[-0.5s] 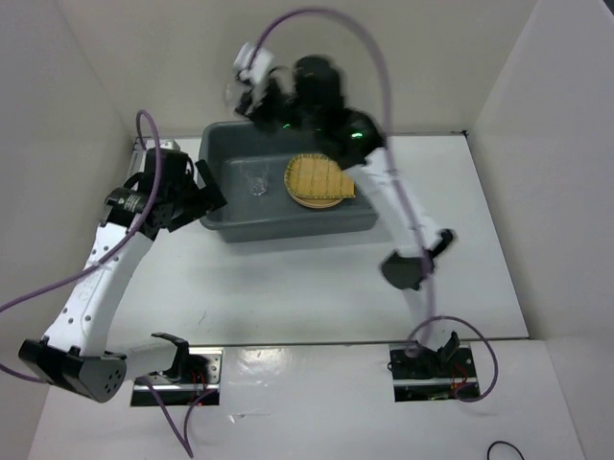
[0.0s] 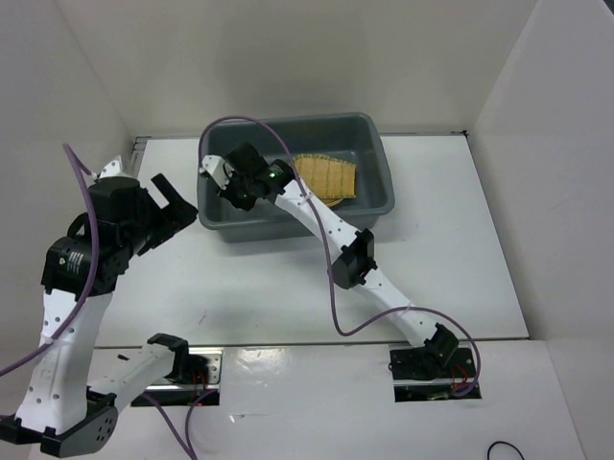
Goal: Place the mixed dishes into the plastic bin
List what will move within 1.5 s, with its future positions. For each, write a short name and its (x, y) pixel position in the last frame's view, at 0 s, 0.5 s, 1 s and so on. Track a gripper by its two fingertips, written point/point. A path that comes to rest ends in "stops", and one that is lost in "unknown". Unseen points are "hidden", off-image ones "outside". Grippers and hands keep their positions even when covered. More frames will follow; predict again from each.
robot's left gripper: (163, 229)/(195, 209) (166, 232)/(198, 211) (161, 220)/(195, 201) (146, 226)/(177, 211)
robot's right gripper: (235, 206)/(237, 203) (243, 207)/(246, 200) (248, 176)/(264, 147) (452, 125)/(488, 120)

